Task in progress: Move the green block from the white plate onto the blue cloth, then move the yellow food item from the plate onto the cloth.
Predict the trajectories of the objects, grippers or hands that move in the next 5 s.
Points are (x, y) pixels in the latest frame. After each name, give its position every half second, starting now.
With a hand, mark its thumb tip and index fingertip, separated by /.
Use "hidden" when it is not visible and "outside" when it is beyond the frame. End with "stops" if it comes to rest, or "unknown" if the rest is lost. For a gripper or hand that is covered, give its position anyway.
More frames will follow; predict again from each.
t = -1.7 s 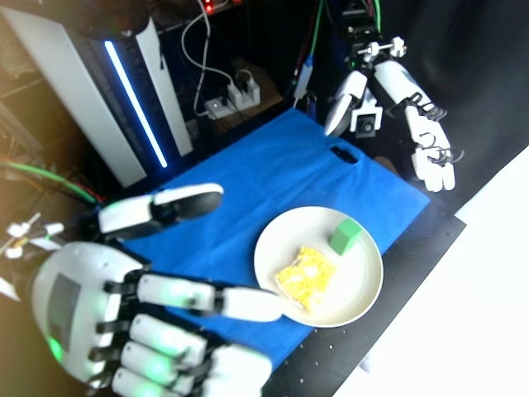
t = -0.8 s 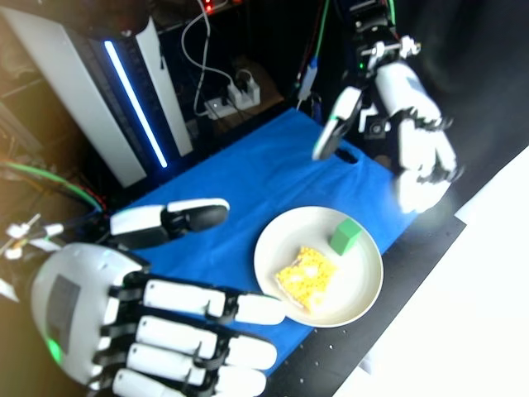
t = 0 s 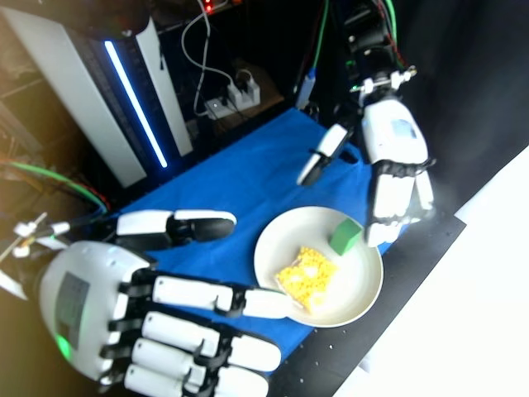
green block: (345, 237) (345, 237) (345, 236) (342, 232) (342, 213) (341, 182) (332, 155) (314, 160) (305, 176) (299, 187) (297, 188)
left robot hand: (234, 223)/(292, 305) (235, 223)/(292, 306) (236, 223)/(293, 306) (235, 223)/(292, 297) (234, 222)/(291, 294) (234, 222)/(291, 296) (236, 222)/(291, 295) (236, 226)/(290, 294) (236, 221)/(291, 295) (244, 220)/(300, 294) (264, 224)/(324, 287)
right robot hand: (302, 184)/(374, 244) (314, 205)/(358, 255) (322, 218)/(350, 260) (327, 220)/(348, 251) (332, 202)/(345, 231) (333, 169)/(341, 202) (325, 143)/(330, 173) (308, 148)/(314, 179) (300, 151)/(321, 190) (297, 147)/(343, 187) (303, 132)/(387, 159)

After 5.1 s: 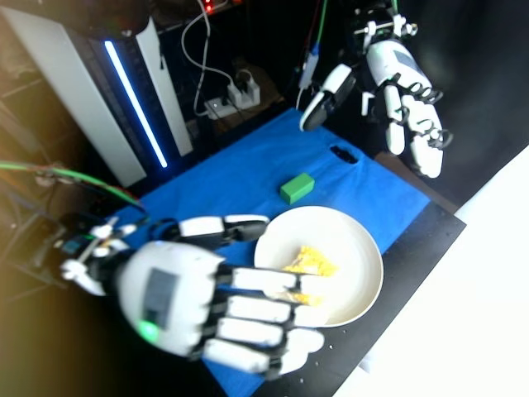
yellow food item: (306, 277) (306, 277) (306, 277) (303, 276) hidden hidden hidden hidden hidden hidden (206, 241)
left robot hand: (268, 225)/(329, 286) (282, 230)/(335, 277) (287, 238)/(334, 278) (287, 250)/(324, 280) (288, 260)/(315, 279) (290, 251)/(317, 264) (293, 250)/(323, 261) (264, 241)/(294, 252) (236, 232)/(264, 243) (208, 223)/(235, 233) (198, 197)/(256, 208)
right robot hand: (304, 129)/(396, 153) (312, 140)/(408, 165) (317, 142)/(420, 168) (320, 138)/(427, 161) (320, 137)/(430, 158) (322, 141)/(432, 158) (322, 145)/(424, 170) (323, 145)/(426, 171) stops

